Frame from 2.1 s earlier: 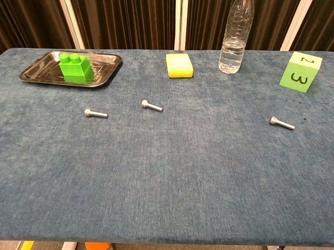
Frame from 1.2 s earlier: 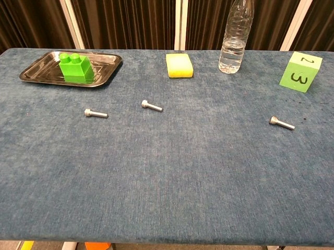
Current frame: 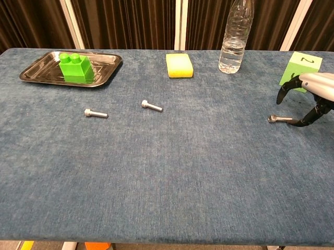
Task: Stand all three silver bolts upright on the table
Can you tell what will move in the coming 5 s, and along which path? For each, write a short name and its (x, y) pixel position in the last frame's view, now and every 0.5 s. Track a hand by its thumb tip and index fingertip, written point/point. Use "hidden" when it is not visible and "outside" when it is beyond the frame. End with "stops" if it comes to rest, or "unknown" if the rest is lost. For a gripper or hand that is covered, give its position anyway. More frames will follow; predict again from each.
silver bolt: (279, 119) (278, 117) (279, 117) (282, 117) (287, 108) (287, 100) (285, 106) stops
left robot hand: outside outside outside outside outside outside outside outside outside (77, 83)/(103, 57) (123, 100)/(142, 82)
right robot hand: (288, 122)/(278, 104) (289, 119)/(282, 110) (287, 120)/(281, 114) (289, 117)/(285, 113) (294, 103)/(289, 102) (293, 94)/(288, 92) (291, 100)/(286, 99) (293, 102)/(275, 93) outside outside outside

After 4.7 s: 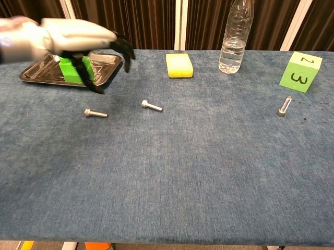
silver bolt: (151, 106) (151, 106) (151, 106) (151, 106) (154, 105) (155, 103) (154, 102) (153, 100) (156, 101) stops
left robot hand: (103, 93)/(127, 72) (137, 104)/(152, 89) (157, 109)/(163, 100) (158, 112)/(162, 106) (161, 109)/(163, 105) (161, 104)/(163, 101) (159, 100)/(161, 96) (156, 96)/(157, 94) (155, 95)/(157, 93) (151, 93)/(159, 84) (111, 94)/(117, 86)

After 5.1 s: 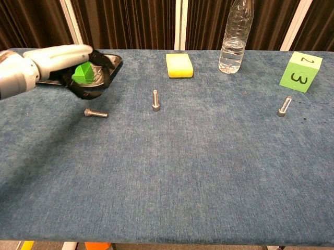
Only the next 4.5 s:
silver bolt: (95, 114) (96, 113) (96, 113) (97, 113) (102, 111) (106, 108) stops
left robot hand: (101, 94)/(106, 87) (99, 115)/(103, 105) (102, 120)/(105, 112) (103, 118)/(107, 113) (107, 113)/(110, 108) (109, 107)/(110, 102) (102, 102)/(105, 96) (72, 85)/(83, 68) (54, 74)/(70, 51) outside

